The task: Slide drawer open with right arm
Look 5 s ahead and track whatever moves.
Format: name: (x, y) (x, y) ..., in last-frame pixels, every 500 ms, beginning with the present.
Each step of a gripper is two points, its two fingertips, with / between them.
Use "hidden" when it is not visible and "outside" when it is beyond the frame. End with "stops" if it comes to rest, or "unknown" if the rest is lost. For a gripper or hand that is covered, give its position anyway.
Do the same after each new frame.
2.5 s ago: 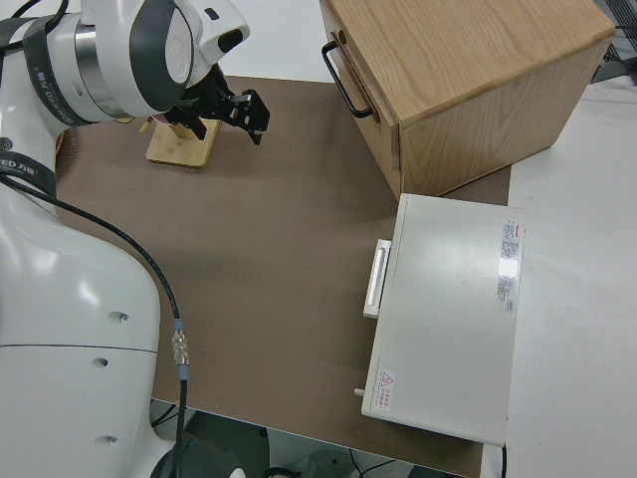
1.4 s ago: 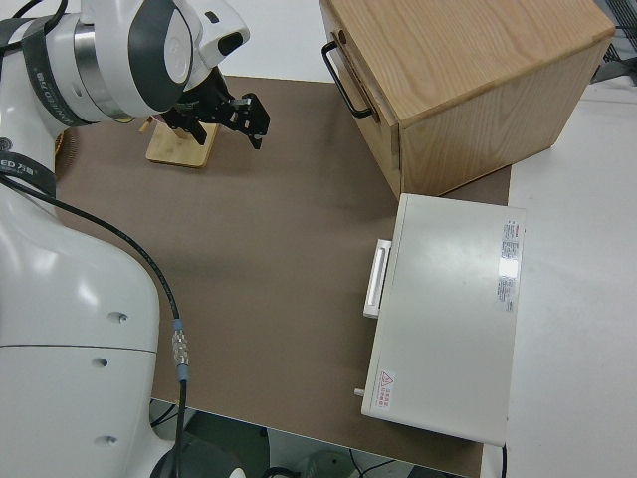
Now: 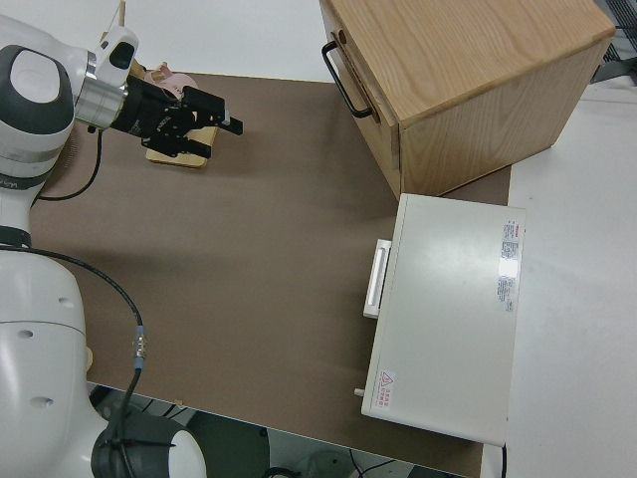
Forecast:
wooden drawer with black handle: (422, 66) (422, 66) (422, 66) (422, 66) (422, 66) (422, 66) (422, 66) (422, 66) (421, 66) (409, 71) (378, 85)
small green box: hidden hidden hidden hidden hidden hidden hidden hidden hidden (381, 98) (351, 111)
robot's right gripper: (242, 131)/(212, 153) (231, 125)/(219, 154) (233, 99)/(235, 133) (268, 82)/(275, 117) (293, 70)/(304, 105) (318, 66)/(327, 100) (340, 62)/(347, 95) (347, 68)/(350, 83) (349, 70)/(350, 77) (341, 73)/(342, 80) (291, 96)/(293, 102)

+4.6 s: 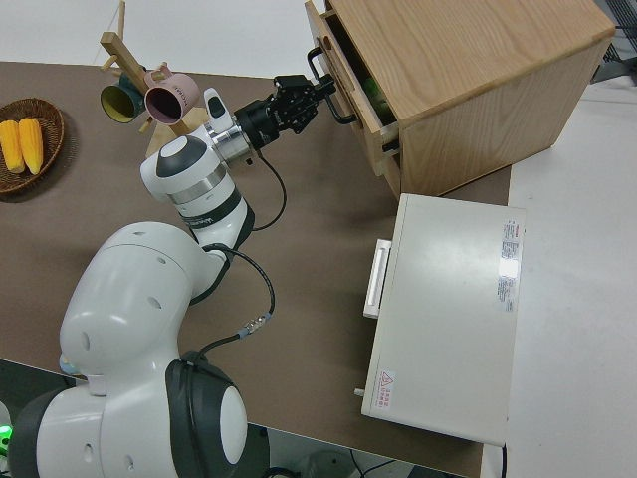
wooden drawer with black handle: (407, 72) (370, 89) (333, 105) (306, 118) (299, 121) stops
small green box: (381, 98) (343, 114) (305, 130) (277, 143) (271, 146) stops
robot's right gripper: (333, 77)/(335, 83) (284, 100)/(286, 106) (245, 119)/(248, 124) (225, 130)/(228, 135) (218, 133)/(221, 138) (212, 125)/(224, 145) (203, 123)/(221, 150) (165, 128)/(185, 154) (159, 138)/(170, 162) (157, 143)/(149, 163) (179, 141)/(148, 150)

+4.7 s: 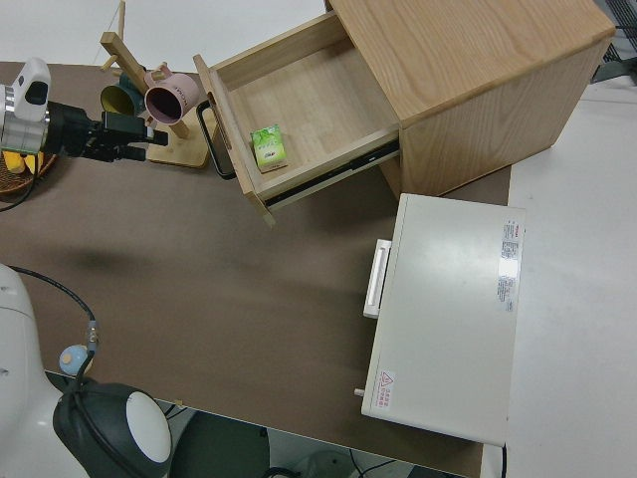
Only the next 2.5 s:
robot's right gripper: (167, 141)/(147, 156) (198, 139)/(159, 144) (276, 132)/(223, 134) (317, 150)/(262, 150) (322, 155)/(268, 154) (313, 159)/(261, 155)

